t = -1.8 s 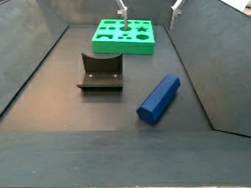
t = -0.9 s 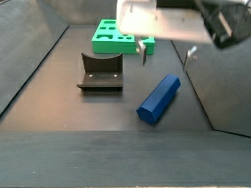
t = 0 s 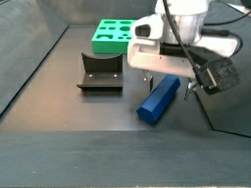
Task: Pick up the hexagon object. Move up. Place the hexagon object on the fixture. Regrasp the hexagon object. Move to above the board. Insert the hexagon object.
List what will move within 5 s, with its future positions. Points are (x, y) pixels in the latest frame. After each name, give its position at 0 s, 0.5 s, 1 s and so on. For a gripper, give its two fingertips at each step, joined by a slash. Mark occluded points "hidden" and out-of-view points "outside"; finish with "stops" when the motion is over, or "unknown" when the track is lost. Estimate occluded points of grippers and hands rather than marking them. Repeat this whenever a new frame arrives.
blue hexagonal prism: (159, 99) (161, 100) (163, 100) (162, 99) (164, 91) (167, 81) (169, 67) (174, 47) (162, 28) (149, 12) (134, 7)
gripper: (151, 91)/(183, 98) (151, 98)/(181, 106) (157, 99)/(171, 102) (155, 97)/(169, 101) (156, 93)/(170, 97) (159, 82)/(174, 86) (161, 68)/(177, 72) (166, 50)/(184, 54) (155, 30)/(174, 32) (139, 18)/(157, 19) (125, 11)/(143, 12)

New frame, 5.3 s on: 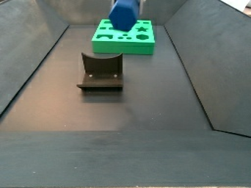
blue hexagonal prism: (125, 6) (114, 13) (104, 20) (103, 27) (104, 44) (103, 56) (101, 58) stops
gripper: (118, 12)/(135, 13) (105, 18)/(121, 20) (96, 17)/(111, 18) (93, 17)/(108, 17) (96, 39)/(110, 38) (95, 58)/(108, 57) (95, 58)/(107, 58) (85, 48)/(114, 47) (81, 26)/(113, 25) outside outside

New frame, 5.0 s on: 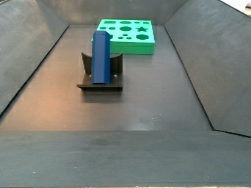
blue hexagonal prism: (101, 57) (101, 57) (101, 57) (101, 57) (101, 57) (101, 57) (101, 57) (101, 57) (98, 49) (95, 31) (91, 12)
gripper: outside outside outside outside outside (82, 3)/(116, 1) (86, 29)/(116, 27) (88, 48)/(116, 46) (93, 40)/(106, 40) (88, 17)/(103, 17) outside

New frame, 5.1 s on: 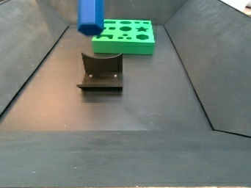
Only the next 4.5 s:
blue hexagonal prism: (91, 9) (111, 2) hidden hidden hidden (142, 1) (140, 8) (141, 12) (143, 15) (144, 18)
gripper: outside outside outside outside outside outside outside (137, 1)/(145, 2) (142, 3)/(150, 4) (141, 3)/(149, 4)

